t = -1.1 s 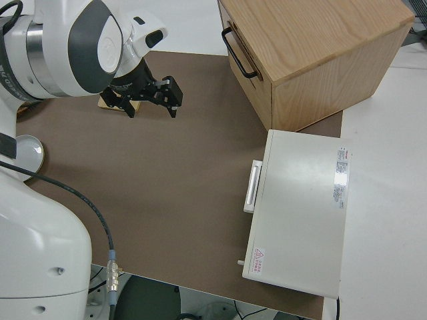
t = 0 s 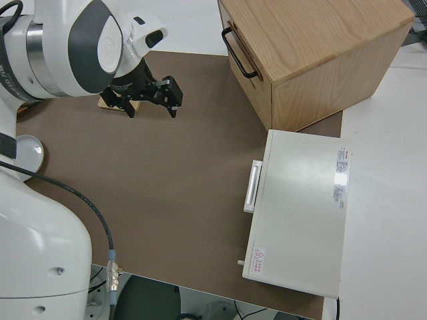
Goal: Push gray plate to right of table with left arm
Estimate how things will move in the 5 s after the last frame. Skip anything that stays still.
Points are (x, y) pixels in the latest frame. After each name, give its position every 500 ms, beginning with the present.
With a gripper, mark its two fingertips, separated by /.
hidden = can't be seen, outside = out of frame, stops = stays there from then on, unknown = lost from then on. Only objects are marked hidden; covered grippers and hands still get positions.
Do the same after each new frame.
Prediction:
gray plate: (23, 158) (23, 158) (23, 158) (23, 158) (23, 158) (24, 158) (24, 159) (24, 159) (31, 160) (49, 164) (73, 169)
left gripper: outside outside outside outside (6, 156)/(2, 156) (7, 157)/(4, 157) (8, 158)/(5, 158) (8, 158)/(5, 159) (15, 159)/(12, 160) (32, 163)/(29, 164) (55, 169)/(52, 170)

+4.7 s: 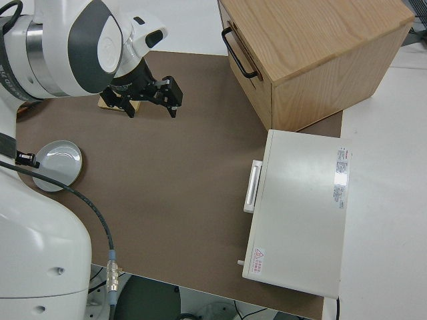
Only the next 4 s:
gray plate: (57, 166) (86, 172) (116, 177) (143, 179) (153, 179) (159, 179) stops
left gripper: (39, 165)/(37, 166) (68, 172)/(65, 173) (97, 178)/(94, 178) (123, 181)/(121, 180) (133, 181)/(130, 180) (136, 177)/(134, 175) (129, 164)/(127, 161) outside outside

